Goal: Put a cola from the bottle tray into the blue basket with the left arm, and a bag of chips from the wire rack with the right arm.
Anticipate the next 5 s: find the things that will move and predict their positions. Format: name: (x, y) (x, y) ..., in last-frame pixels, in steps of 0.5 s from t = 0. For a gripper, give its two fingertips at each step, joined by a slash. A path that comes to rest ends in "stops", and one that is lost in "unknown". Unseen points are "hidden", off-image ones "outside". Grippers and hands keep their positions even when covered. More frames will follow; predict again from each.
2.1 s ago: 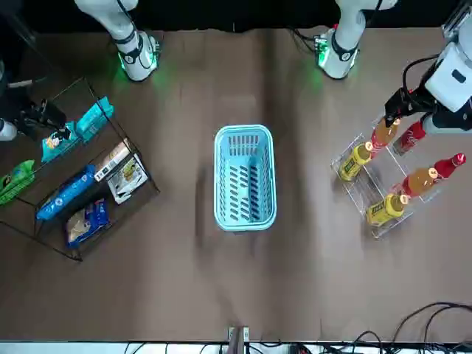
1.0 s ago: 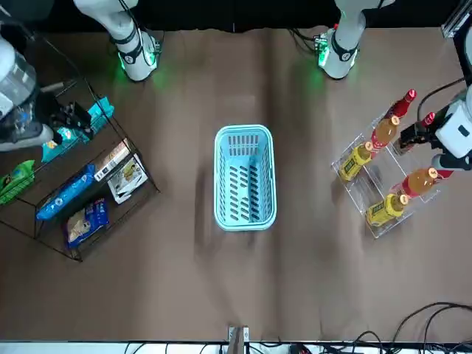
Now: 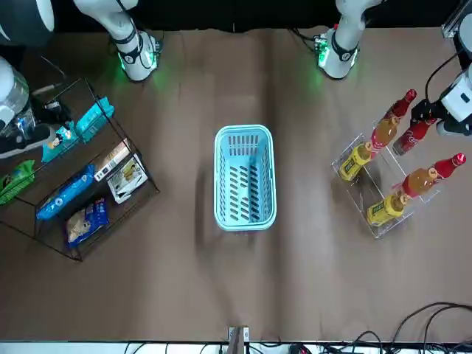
red cola bottle: (412, 136) (412, 136) (411, 136) (416, 135) (429, 127) (428, 120) (385, 122) (338, 127) (298, 145) (277, 155) (276, 157)
teal bag of chips: (60, 142) (60, 142) (60, 141) (58, 140) (53, 139) (56, 137) (89, 137) (137, 142) (182, 162) (214, 174) (229, 180)
left gripper: (72, 126)/(62, 136) (78, 132)/(67, 143) (76, 134)/(69, 141) (72, 135)/(67, 140) (67, 132)/(62, 136) (67, 127)/(64, 132) (98, 127)/(94, 131) (146, 134)/(142, 138) (194, 154)/(188, 157) (226, 166)/(220, 169) (242, 171)/(235, 174)
right gripper: (411, 117)/(420, 128) (416, 117)/(427, 128) (419, 119)/(426, 126) (426, 119)/(431, 124) (441, 110)/(446, 115) (440, 102)/(445, 108) (394, 106)/(399, 112) (343, 114)/(348, 119) (298, 134)/(304, 137) (274, 145)/(281, 147) (273, 146)/(280, 149)

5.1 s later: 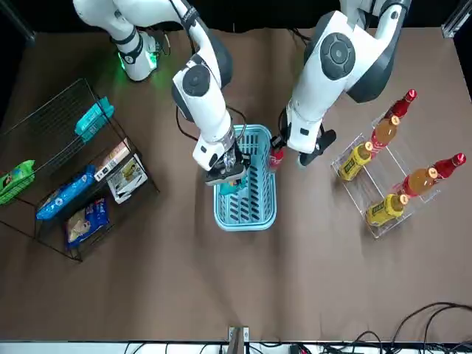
red cola bottle: (276, 157) (273, 157) (267, 158) (256, 161) (249, 164) (241, 166) (236, 172) (234, 173) (231, 172) stops
teal bag of chips: (233, 181) (240, 195) (244, 206) (241, 209) stops
left gripper: (246, 172)/(239, 175) (244, 177)/(231, 183) (225, 185)/(211, 192) (151, 157)/(139, 165) (97, 127)/(87, 136) (84, 127)/(75, 135) (82, 125)/(73, 133) (79, 126)/(70, 134) (81, 131)/(72, 139) (77, 133)/(68, 140) (82, 134)/(73, 141)
right gripper: (273, 147)/(280, 149) (270, 146)/(277, 148) (264, 146)/(271, 148) (253, 148)/(260, 150) (246, 151)/(253, 153) (236, 157)/(243, 159) (231, 164)/(238, 166) (228, 164)/(237, 168) (225, 167)/(241, 173) (238, 177)/(251, 182) (290, 167)/(302, 172)

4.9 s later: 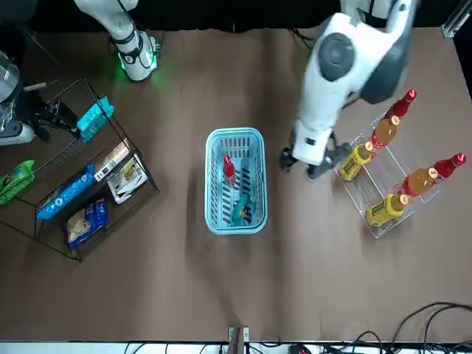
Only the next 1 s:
right gripper: (283, 167)/(296, 172) (324, 156)/(334, 163) (356, 142)/(365, 150)

